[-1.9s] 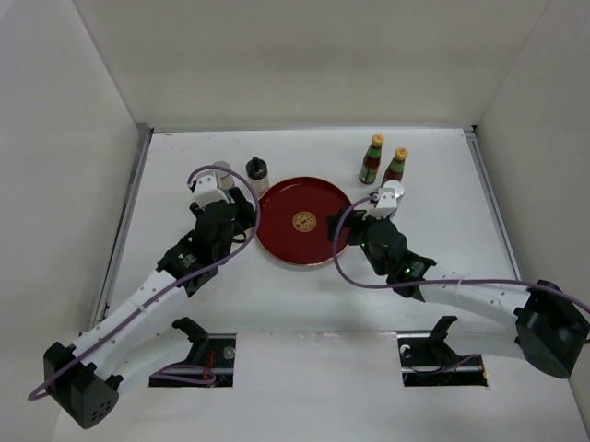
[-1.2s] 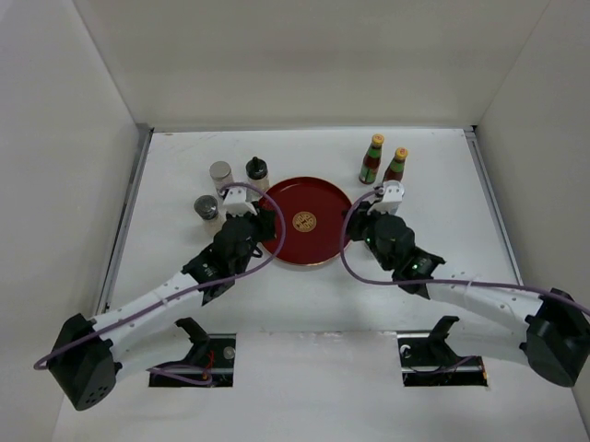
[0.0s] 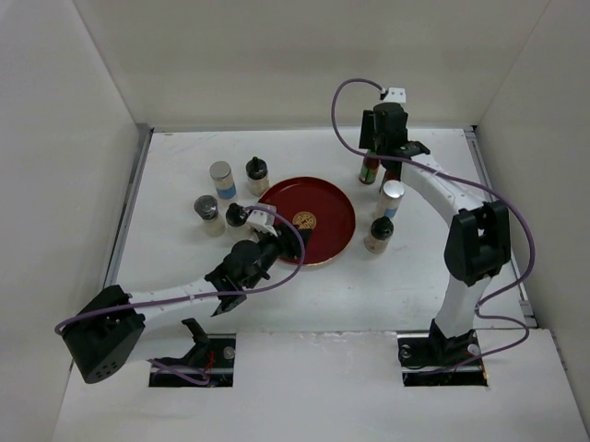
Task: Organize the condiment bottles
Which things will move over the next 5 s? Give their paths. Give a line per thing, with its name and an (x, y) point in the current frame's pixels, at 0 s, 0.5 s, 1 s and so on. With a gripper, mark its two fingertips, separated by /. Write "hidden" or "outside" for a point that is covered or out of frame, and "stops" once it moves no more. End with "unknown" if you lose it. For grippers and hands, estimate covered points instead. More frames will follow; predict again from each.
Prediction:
yellow-capped sauce bottle: (371, 160) (371, 160) (362, 157) (339, 149) (311, 169) (308, 173) stops
yellow-capped sauce bottle: (395, 172) (395, 172) (395, 172) (395, 172) (395, 172) (395, 172) hidden (395, 172) (395, 172) (387, 164) (364, 162)
robot's left gripper: (300, 226)/(310, 229) (294, 225)/(306, 227) (293, 224)/(304, 226) (288, 223)/(300, 225) (270, 217)/(282, 217) (272, 219)/(284, 220) (273, 221)/(285, 221) (278, 225)/(290, 226) stops
robot's right gripper: (368, 134)/(390, 136) (372, 137)/(387, 138) (372, 136)/(385, 136) (346, 122)/(360, 121) (303, 152)/(316, 148) (301, 153)/(314, 150) (298, 150)/(324, 144) (393, 130)/(420, 137) (395, 152)/(408, 155) (395, 142)/(407, 144) (349, 142)/(362, 142)

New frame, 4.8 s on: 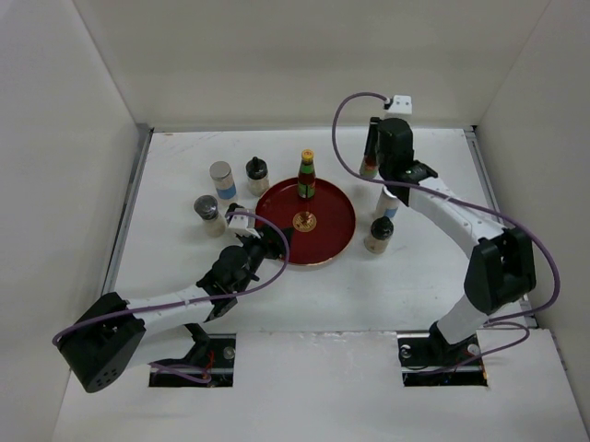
yellow-capped sauce bottle: (372, 157) (350, 170) (331, 182) stops
silver-lidded jar with blue label: (390, 202) (390, 202) (390, 202) (390, 202) (390, 202) (363, 207) (335, 212) (321, 212) (316, 209) stops
black-capped brown spice shaker: (379, 235) (379, 235) (379, 235) (379, 235) (379, 235) hidden hidden hidden (379, 235) (378, 234) (365, 224)
robot's right gripper: (372, 136)/(386, 137) (331, 155)/(344, 154) (317, 161)/(341, 159) (365, 154)/(397, 160) (378, 180)/(409, 187) (382, 182)/(404, 186) (334, 195)/(356, 193) (305, 195)/(332, 191) (350, 188)/(382, 189) (364, 223)/(395, 226) (367, 217)/(391, 218)

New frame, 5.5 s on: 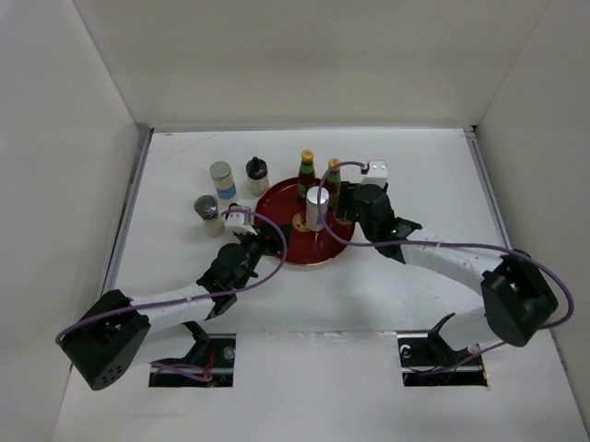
silver-lidded jar with blue label: (223, 183) hidden hidden hidden (223, 183) (223, 183) hidden (284, 189) stops
robot's left gripper: (275, 223)/(290, 223) (273, 221)/(288, 221) (245, 173)/(265, 166) (214, 167)/(235, 155) (209, 176)/(231, 164) (207, 173)/(224, 165) (236, 147)/(256, 141) (275, 177)/(293, 175) (276, 174)/(295, 171) (263, 156)/(289, 151) (247, 164)/(270, 159)
robot's right gripper: (339, 198)/(363, 199) (329, 204)/(358, 205) (365, 204)/(372, 205) (348, 214)/(373, 218) (347, 213)/(372, 217) (345, 213)/(370, 217) (346, 214)/(371, 217) stops

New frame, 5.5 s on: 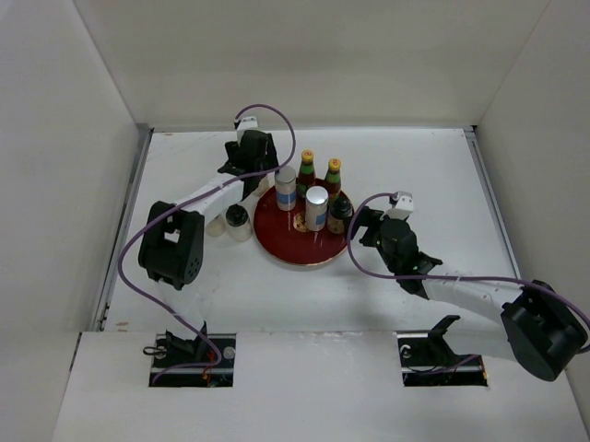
black-capped white shaker: (257, 176) (257, 176) (253, 176) (263, 184) (276, 210) (274, 212) (274, 214) (274, 214) (274, 214) (274, 214) hidden
black-capped white shaker: (238, 222) (238, 222) (238, 222) (238, 222) hidden hidden hidden hidden hidden hidden (287, 238)
robot's left gripper: (249, 164)/(270, 159) (248, 169)/(265, 165) (235, 158)/(253, 153) (256, 178)/(276, 175) (265, 198)/(284, 197) (264, 200)/(289, 198) (231, 202)/(255, 195) (226, 217)/(248, 210) (230, 213)/(248, 208) (231, 210)/(249, 205) (276, 224)/(294, 224)

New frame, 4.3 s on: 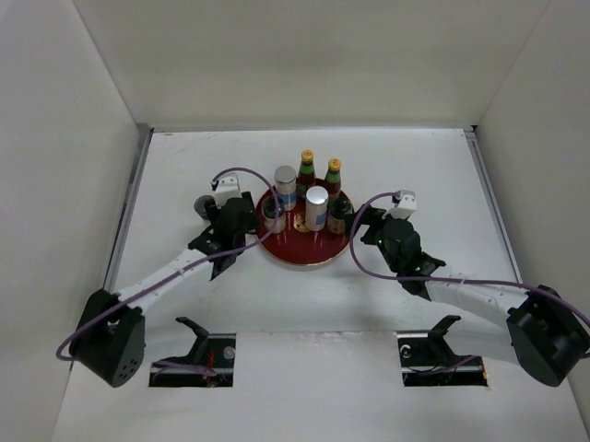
black-capped white shaker: hidden (287, 238) (307, 235) (321, 238) stops
grey-topped salt grinder: (209, 215) (209, 215) (209, 215) (209, 215) hidden hidden hidden hidden (267, 232) (282, 231) (294, 230)
robot's left gripper: (230, 214)/(248, 210) (259, 219)/(278, 218) (305, 221)/(323, 223) (307, 220)/(332, 223) (216, 202)/(242, 191) (195, 213)/(219, 199) (198, 208)/(214, 199) (212, 204)/(231, 197) (263, 216)/(282, 216) (289, 218)/(308, 219) (288, 211)/(313, 211)
robot's right gripper: (346, 215)/(373, 219) (346, 215)/(373, 218) (347, 213)/(374, 218) (357, 209)/(383, 216) (356, 212)/(382, 219) stops

